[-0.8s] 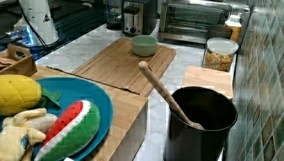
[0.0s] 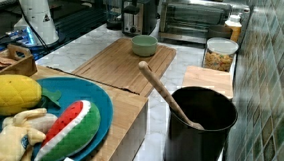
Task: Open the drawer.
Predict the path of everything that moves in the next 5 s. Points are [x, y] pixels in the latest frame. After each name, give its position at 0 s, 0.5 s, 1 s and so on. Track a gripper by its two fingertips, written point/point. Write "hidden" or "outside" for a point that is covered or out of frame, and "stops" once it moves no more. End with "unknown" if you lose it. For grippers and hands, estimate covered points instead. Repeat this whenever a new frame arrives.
black robot gripper: outside [120, 28]/[134, 24] [119, 36]/[133, 30] [116, 46]/[131, 37] [108, 55]/[124, 47] [100, 65]/[118, 56] [93, 74]/[113, 64] [89, 81]/[110, 72] [85, 88]/[107, 80] [86, 89]/[108, 82] [91, 86]/[113, 81]

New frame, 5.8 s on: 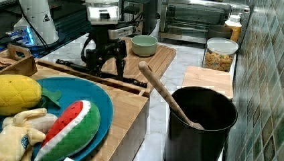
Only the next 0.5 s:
wooden drawer with black handle: [81, 100] [102, 78]
black robot gripper: [97, 82]/[120, 80] [116, 62]/[130, 59]

